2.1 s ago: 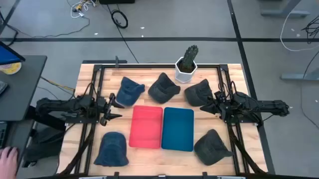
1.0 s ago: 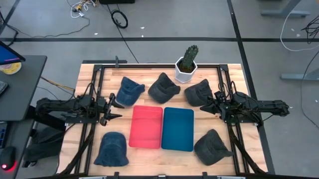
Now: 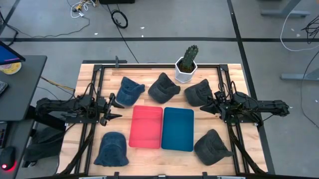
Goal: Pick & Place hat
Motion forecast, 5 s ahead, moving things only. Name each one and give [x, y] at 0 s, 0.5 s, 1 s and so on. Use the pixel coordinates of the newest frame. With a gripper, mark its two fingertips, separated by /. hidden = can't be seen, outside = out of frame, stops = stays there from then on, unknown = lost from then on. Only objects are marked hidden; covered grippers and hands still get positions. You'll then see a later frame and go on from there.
robot's right gripper: [201, 109]/[200, 109] [201, 109]/[200, 109] [201, 109]/[200, 109] [201, 109]/[200, 108] [201, 102]/[201, 101] [219, 92]/[218, 92] [237, 93]/[237, 92] [246, 91]/[246, 90] [246, 90]/[246, 89] [243, 80]/[242, 80] [227, 86]/[226, 86]

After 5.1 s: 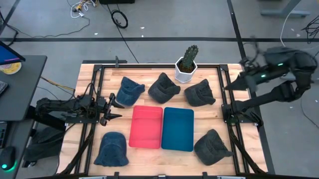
dark gray cap: [212, 148] [212, 148] [212, 148] [212, 148] [212, 148] [212, 148] [212, 148] [212, 147] [213, 146] [216, 143] [211, 130]
robot's right gripper: [223, 90]/[223, 90] [215, 109]/[215, 109] [220, 132]/[221, 131] [223, 144]/[223, 144] [218, 158]/[218, 158] [219, 152]/[219, 150] [216, 153]/[220, 145] [212, 156]/[216, 148] [213, 152]/[215, 148] [218, 147]/[218, 147] [217, 135]/[217, 135]

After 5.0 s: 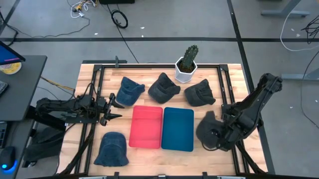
dark gray cap: [211, 130] [189, 121] [177, 125] [177, 127] [177, 128] stops
dark gray cap: [199, 93] [199, 93] [199, 93] [199, 93] [199, 93] [199, 93] [199, 93] [199, 93] [200, 93] [201, 92] [190, 95]
robot's right gripper: [217, 135]/[217, 135] [194, 124]/[194, 124] [185, 127]/[185, 127] [184, 130]/[184, 130] [188, 130]/[187, 126] [192, 113]/[194, 106] [195, 97]/[200, 91] [197, 96]/[201, 91] [198, 95]/[200, 93] [203, 93]/[203, 93] [192, 98]/[192, 98]

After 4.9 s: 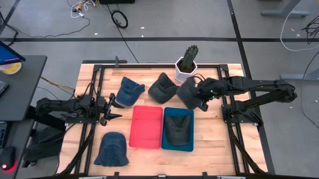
dark gray cap: [191, 93] [184, 103] [177, 112] [175, 114] [175, 115] [174, 116] [174, 116] [176, 120] [177, 124] [179, 127] [180, 127]
robot's right gripper: [196, 97]/[196, 96] [183, 107]/[183, 107] [181, 114]/[181, 114] [181, 116]/[181, 116] [180, 116]/[180, 116] [180, 116]/[180, 116] [180, 117]/[180, 117] [182, 123]/[182, 123] [182, 126]/[182, 126] [184, 129]/[184, 129] [183, 129]/[183, 128]

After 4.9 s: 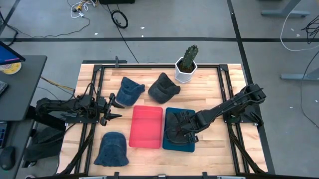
robot's right gripper: [183, 129]/[183, 128] [184, 130]/[183, 127] [184, 131]/[181, 123] [181, 131]/[177, 122] [167, 115]/[167, 105] [163, 105]/[165, 95] [162, 97]/[165, 87] [160, 86]/[164, 77] [163, 84]/[168, 76] [161, 87]/[166, 80] [161, 91]/[165, 84]

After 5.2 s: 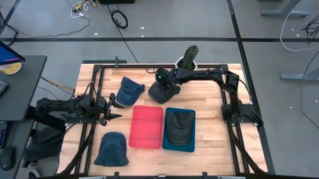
dark gray cap: [163, 88] [163, 88] [167, 96] [170, 103] [173, 111] [175, 117] [176, 124] [177, 129] stops
robot's right gripper: [160, 89]/[164, 83] [160, 92]/[163, 87] [162, 90]/[162, 90] [166, 89]/[166, 89] [175, 112]/[175, 112] [180, 126]/[180, 126] [180, 132]/[180, 132] [180, 132]/[180, 131] [180, 132]/[179, 128] [181, 130]/[178, 123] [176, 128]/[174, 121]

